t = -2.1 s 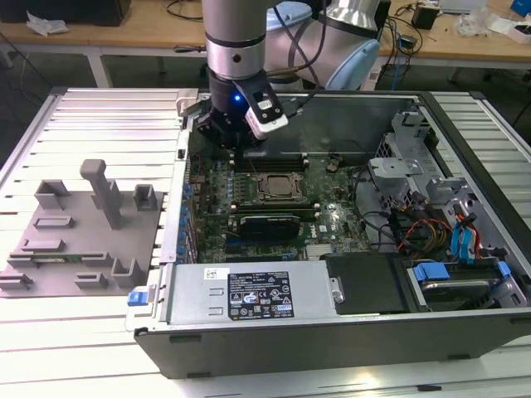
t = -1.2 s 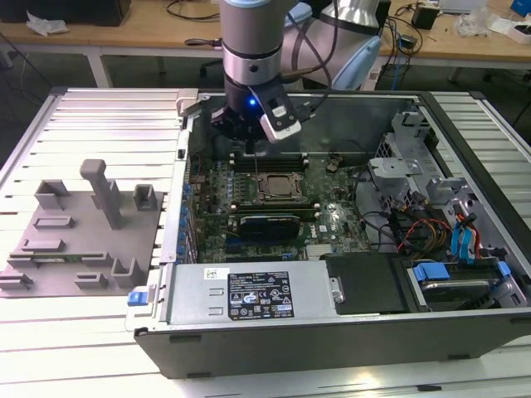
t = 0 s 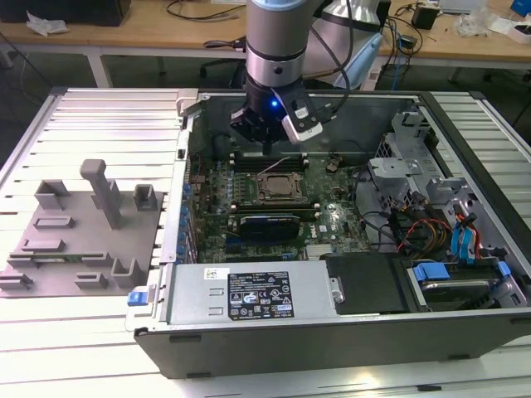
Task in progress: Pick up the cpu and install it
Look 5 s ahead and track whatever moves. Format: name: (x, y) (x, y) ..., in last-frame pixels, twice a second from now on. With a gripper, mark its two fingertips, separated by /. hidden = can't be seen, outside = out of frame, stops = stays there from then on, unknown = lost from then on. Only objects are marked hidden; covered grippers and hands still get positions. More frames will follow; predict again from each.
gripper: (267, 153)/(267, 153) (268, 155)/(267, 155) (269, 158)/(269, 158) (271, 161)/(270, 161) (272, 164)/(272, 164) (273, 163)/(272, 163) (276, 164)/(276, 164) stops

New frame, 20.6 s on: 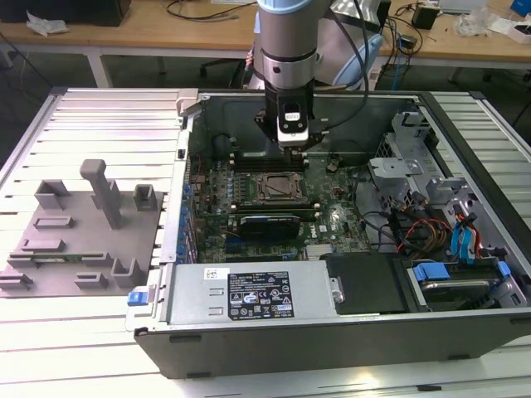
gripper: (290, 161)/(290, 161) (290, 161)/(290, 161) (292, 168)/(291, 168) (293, 175)/(293, 175) (293, 178)/(293, 178) (287, 179)/(286, 179) stops

